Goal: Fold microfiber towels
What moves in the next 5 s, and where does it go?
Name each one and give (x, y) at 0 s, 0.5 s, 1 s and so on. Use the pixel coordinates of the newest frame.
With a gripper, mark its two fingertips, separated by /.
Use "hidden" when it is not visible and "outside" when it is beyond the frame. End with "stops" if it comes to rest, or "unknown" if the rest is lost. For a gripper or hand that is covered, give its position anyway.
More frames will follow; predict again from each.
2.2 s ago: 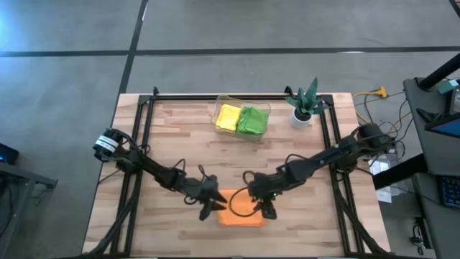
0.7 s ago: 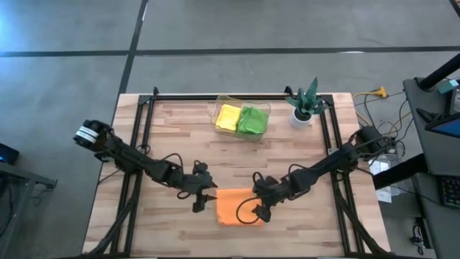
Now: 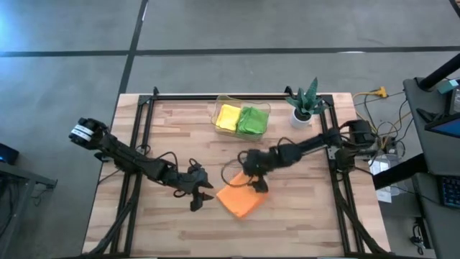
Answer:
orange microfiber towel: (242, 194) (242, 194) (247, 195) (251, 196) (254, 196) stops
robot's left gripper: (213, 188)/(214, 197) (213, 189)/(214, 198) (219, 191)/(215, 200) (223, 209)/(220, 218) (245, 213)/(244, 221) (232, 188)/(237, 190) (231, 180)/(236, 179) (237, 173)/(243, 174) (240, 177)/(245, 178) (240, 180)/(244, 182) (242, 182)/(242, 183)
robot's right gripper: (248, 186)/(246, 172) (239, 185)/(235, 172) (242, 192)/(246, 180) (261, 205)/(269, 194) (270, 210)/(278, 207) (269, 209)/(276, 204) (271, 209)/(276, 203) (272, 208)/(277, 203) (273, 210)/(277, 204) (273, 211)/(278, 204) (265, 204)/(270, 203)

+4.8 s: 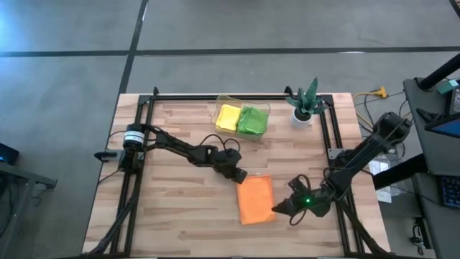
orange microfiber towel: (256, 199) (256, 200) (258, 199) (258, 200) (258, 202) (257, 206) (256, 210) (254, 211) (254, 213) (255, 217) (257, 221)
robot's left gripper: (242, 182)/(242, 183) (242, 182)/(243, 182) (248, 178)/(248, 178) (251, 181)/(251, 182) (250, 187)/(250, 187) (254, 197)/(254, 197) (250, 206)/(250, 207) (249, 209)/(249, 210) (251, 217)/(251, 218) (250, 222)/(250, 222) (258, 231)/(258, 232)
robot's right gripper: (272, 209)/(277, 205) (261, 198)/(268, 198) (262, 199)/(270, 198) (262, 199)/(270, 197) (266, 190)/(273, 188) (271, 194)/(276, 191) (273, 199)/(277, 195) (273, 203)/(276, 200) (266, 215)/(269, 211) (265, 220)/(268, 217) (268, 223)/(271, 219)

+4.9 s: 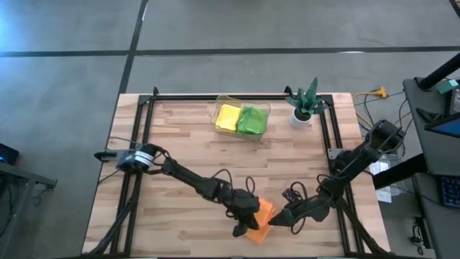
robot's left gripper: (258, 230)/(258, 230) (258, 234)/(258, 234) (259, 234)/(259, 234) (260, 235)/(259, 237) (265, 227)/(262, 236) (241, 218)/(241, 228) (218, 213)/(217, 221) (202, 204)/(201, 211) (198, 202)/(196, 210) stops
robot's right gripper: (268, 223)/(271, 220) (268, 219)/(273, 215) (268, 217)/(273, 213) (272, 218)/(278, 213) (273, 218)/(279, 212) (267, 224)/(270, 218) (249, 200)/(258, 194) (237, 204)/(246, 196) (242, 204)/(246, 200) (247, 200)/(247, 200) (251, 205)/(251, 205)

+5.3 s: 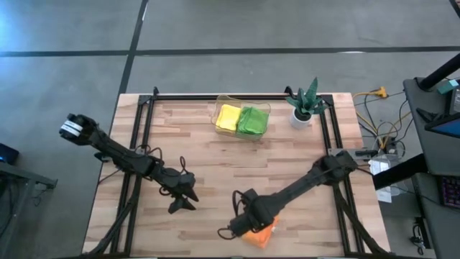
robot's left gripper: (198, 202)/(196, 210) (199, 202)/(196, 210) (199, 202)/(197, 210) (206, 205)/(203, 213) (247, 225)/(243, 234) (257, 237)/(255, 245) (250, 245)/(249, 252) (240, 236)/(238, 244) (208, 215)/(206, 223) (203, 210)/(202, 218) (204, 210)/(203, 217)
robot's right gripper: (257, 211)/(257, 211) (268, 213)/(268, 213) (274, 216)/(277, 214) (263, 220)/(270, 215) (261, 222)/(266, 218) (267, 213)/(272, 209) (270, 215)/(274, 211) (267, 234)/(268, 225) (266, 249)/(265, 234) (263, 245)/(261, 229) (267, 251)/(263, 237)

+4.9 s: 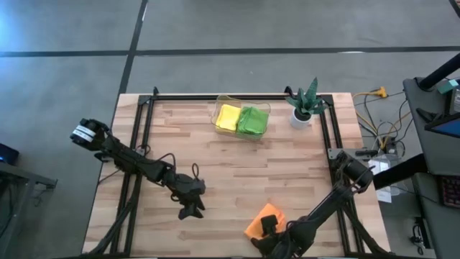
orange microfiber towel: (265, 227) (264, 227) (263, 227) (245, 221) (232, 171) (231, 120) (227, 112) (223, 111) (226, 114) stops
robot's left gripper: (204, 210)/(203, 218) (204, 210)/(203, 217) (204, 210)/(204, 217) (205, 209)/(204, 217) (200, 196)/(197, 203) (200, 170)/(199, 177) (202, 148)/(204, 154) (204, 149)/(205, 154) stops
robot's right gripper: (267, 251)/(263, 237) (265, 246)/(263, 237) (262, 238)/(261, 238) (247, 226)/(247, 225) (231, 169)/(231, 169) (238, 113)/(238, 113) (228, 107)/(228, 107) (221, 107)/(221, 107) (224, 110)/(225, 110) (230, 114)/(231, 114) (231, 108)/(233, 106)

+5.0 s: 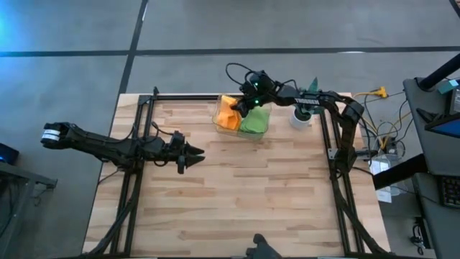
robot's left gripper: (204, 152)/(205, 157) (204, 154)/(205, 159) (204, 155)/(205, 160) (204, 155)/(204, 161) (204, 155)/(204, 161) (205, 158)/(206, 163) (210, 160)/(211, 165) (214, 158)/(215, 163) (217, 155)/(218, 160) (219, 125)/(223, 128) (231, 102)/(234, 104)
robot's right gripper: (231, 108)/(233, 106) (233, 99)/(236, 96) (233, 109)/(234, 105) (237, 111)/(238, 107) (242, 107)/(244, 103) (242, 122)/(241, 118) (237, 116)/(236, 112) (239, 105)/(240, 101) (242, 109)/(243, 105) (243, 101)/(245, 98) (252, 105)/(253, 103)

